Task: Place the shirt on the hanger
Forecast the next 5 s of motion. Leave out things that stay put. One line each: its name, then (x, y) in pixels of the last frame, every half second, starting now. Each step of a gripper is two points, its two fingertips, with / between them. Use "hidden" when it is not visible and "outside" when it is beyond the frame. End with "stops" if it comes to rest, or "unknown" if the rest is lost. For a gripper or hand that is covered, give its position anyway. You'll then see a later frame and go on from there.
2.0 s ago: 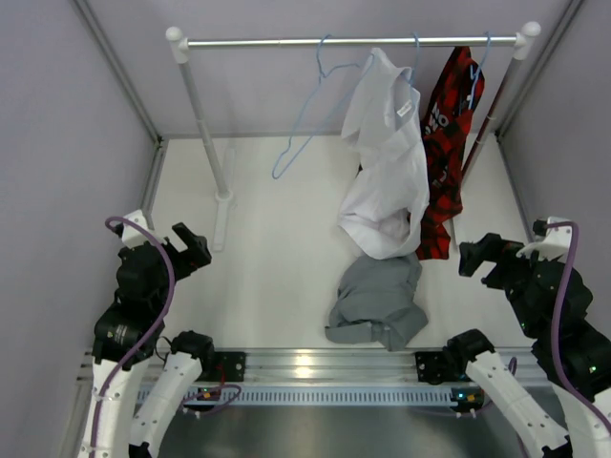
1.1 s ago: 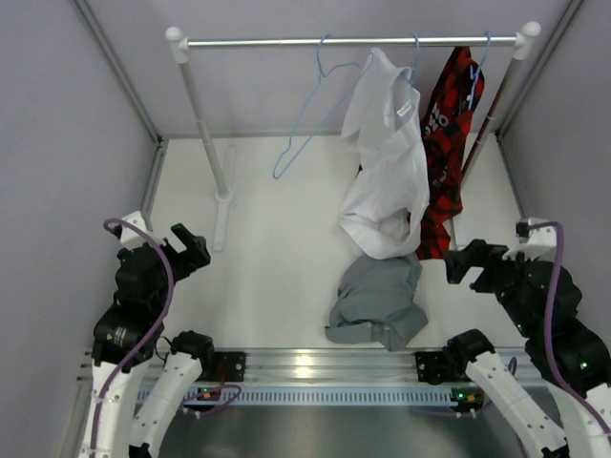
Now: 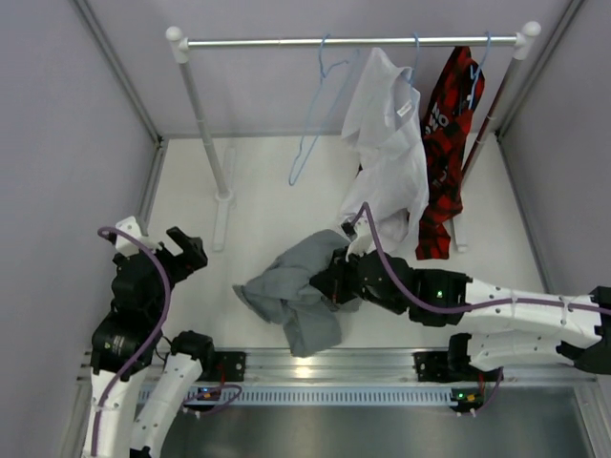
grey button-up shirt: (301, 289) (277, 258) (314, 273) (309, 272) (309, 272) (309, 272) (275, 264) (244, 260) (258, 287) (262, 287) (263, 284)
robot's left gripper: (164, 255)/(198, 239) (148, 261)/(181, 242) (151, 259)/(185, 240) (151, 259)/(184, 241) (151, 260)/(185, 241) (152, 259)/(185, 241) (127, 276)/(156, 253) (129, 274)/(160, 252) (230, 250)/(257, 244) (260, 277)/(296, 282) (271, 282)/(290, 285)
robot's right gripper: (312, 279)/(313, 279) (309, 233)/(310, 233) (327, 260)/(356, 257) (287, 247)/(316, 237) (281, 241)/(297, 235) (281, 244)/(282, 244) (238, 226)/(238, 225) (297, 219)/(298, 219) (349, 281)/(350, 281) (344, 246)/(345, 246) (341, 241)/(341, 241)

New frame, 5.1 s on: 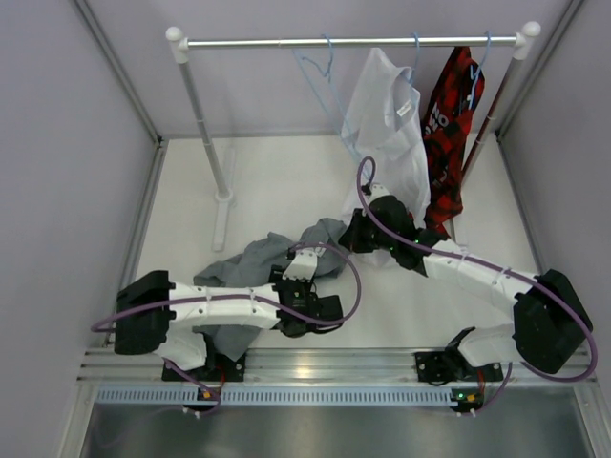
grey button-up shirt: (263, 283) (263, 283) (265, 276) (278, 259) (300, 273) (292, 290) (291, 289) (291, 289) (284, 273) (269, 239) (275, 250)
light blue wire hanger: (330, 106) (328, 107) (328, 104) (328, 97) (325, 76) (326, 107) (324, 97) (327, 108) (323, 109) (324, 113) (324, 101)
robot's left gripper: (272, 283)/(291, 286) (277, 287)/(286, 287) (272, 268)/(272, 268) (220, 165)/(220, 165) (265, 182)/(265, 182) (248, 225)/(248, 225) (261, 221)/(261, 221) (262, 220)/(262, 220) (259, 217)/(259, 217) (192, 172)/(192, 172) (181, 166)/(181, 166)
robot's right gripper: (340, 240)/(340, 240) (337, 239)/(338, 239) (339, 240)/(340, 239) (369, 176)/(369, 175) (349, 235)/(349, 235) (340, 285)/(346, 285) (318, 270)/(337, 258) (317, 279)/(334, 268) (322, 270)/(323, 269) (342, 169)/(343, 169) (359, 173)/(360, 173)

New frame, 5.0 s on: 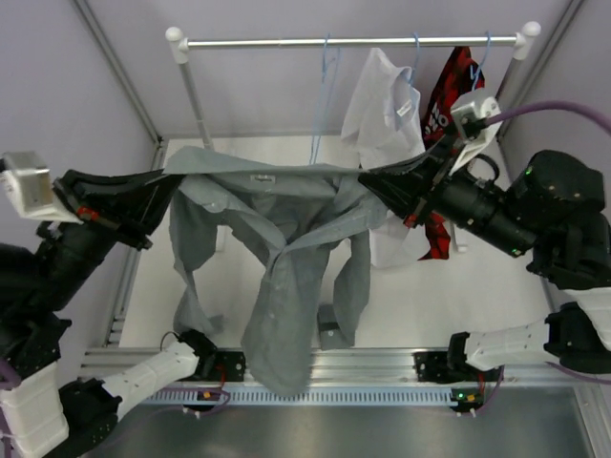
grey button-up shirt: (275, 250) (294, 311) (296, 316) stops
light blue wire hanger: (324, 101) (329, 97) (324, 106) (327, 99) (326, 100) (326, 100) (322, 109) (324, 109) (332, 108) stops
robot's left gripper: (181, 166)/(181, 166) (266, 252)/(267, 252) (282, 243)/(282, 243) (284, 242)/(284, 242) (282, 252)/(282, 252) (280, 256)/(280, 256) stops
robot's right gripper: (359, 174)/(360, 173) (351, 252)/(352, 252) (336, 248)/(353, 244) (333, 192)/(362, 185) (321, 169)/(351, 163) (310, 143)/(345, 137) (295, 130)/(330, 124) (294, 126)/(328, 121) (316, 131)/(333, 129) (328, 136)/(333, 135) (336, 135)/(336, 135)

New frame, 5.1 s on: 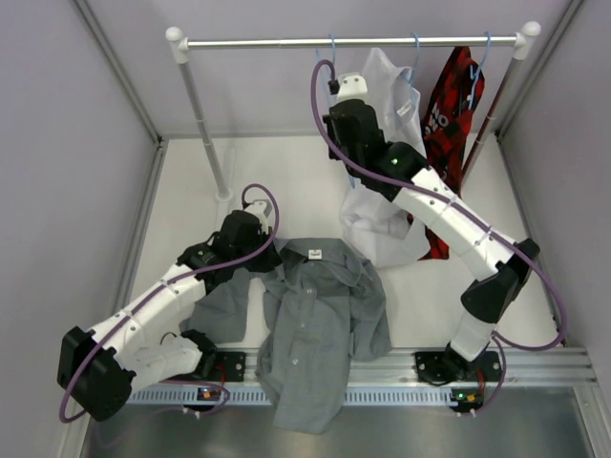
light blue wire hanger: (335, 108) (339, 107) (346, 103) (351, 92) (362, 117) (374, 198) (368, 243) (349, 255) (327, 254) (310, 253) (301, 248)
robot's left gripper: (280, 261)/(280, 261) (280, 261)/(280, 261) (280, 261)/(280, 261) (280, 261)/(280, 261) (280, 261)/(280, 261) (281, 250)/(281, 250) (284, 242)/(284, 242) (289, 244)/(289, 244) (286, 245)/(287, 245) (282, 245)/(282, 245) (279, 248)/(279, 248)
robot's right gripper: (336, 135)/(337, 135) (340, 132)/(341, 132) (351, 114)/(352, 114) (353, 106)/(354, 106) (365, 123)/(365, 122) (387, 203)/(388, 203) (383, 277)/(384, 276) (362, 265)/(363, 264) (339, 273)/(339, 272) (323, 264)/(323, 263) (310, 262)/(310, 262)

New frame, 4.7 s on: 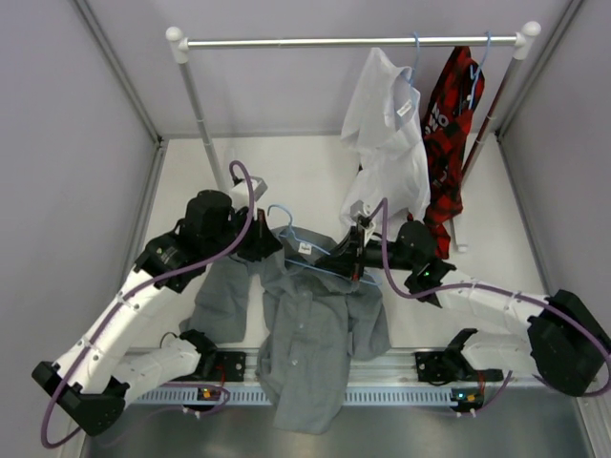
light blue wire hanger: (303, 250) (300, 246) (301, 247) (305, 249) (319, 262) (329, 270) (326, 270) (324, 266) (322, 262) (307, 254) (304, 249)
robot's left gripper: (281, 246)/(281, 246) (279, 246)/(279, 246) (263, 226)/(289, 246) (240, 198)/(267, 234) (278, 209)/(289, 254) (302, 235)/(302, 262) (306, 244)/(304, 265) (309, 252)/(309, 259) (306, 253)/(306, 254) (286, 250)/(286, 251) (285, 244)/(285, 245)
robot's right gripper: (315, 263)/(315, 262) (311, 259)/(311, 258) (311, 253)/(311, 252) (318, 262)/(318, 262) (333, 272)/(333, 272) (344, 279)/(344, 279) (341, 279)/(341, 278) (342, 276)/(342, 276) (345, 281)/(350, 244) (363, 269)/(375, 260) (350, 277)/(354, 274)

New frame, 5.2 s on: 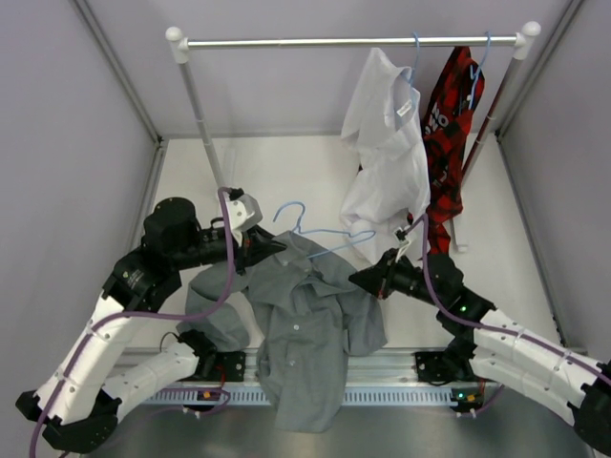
grey button-up shirt: (292, 318) (294, 312) (300, 296) (309, 287) (308, 275) (303, 272) (304, 280) (304, 296) (306, 298) (308, 303) (308, 303)
light blue wire hanger: (303, 247) (292, 246) (291, 240) (299, 232) (293, 214) (288, 211) (298, 231) (323, 256) (323, 263) (328, 272) (330, 268)
robot's left gripper: (284, 244)/(285, 245) (270, 251)/(270, 252) (271, 245)/(271, 246) (277, 234)/(277, 235) (282, 217)/(283, 218) (261, 199)/(262, 200) (289, 235)/(290, 236) (310, 252)/(310, 253) (308, 257)/(308, 258) (309, 266)/(309, 267) (308, 261)/(308, 262)
robot's right gripper: (350, 276)/(350, 275) (364, 232)/(364, 232) (373, 206)/(374, 206) (368, 198)/(369, 198) (321, 253)/(321, 252) (295, 264)/(302, 256) (381, 259)/(391, 243) (307, 263)/(317, 239) (333, 254)/(341, 232) (315, 256)/(317, 240) (307, 245)/(307, 244)

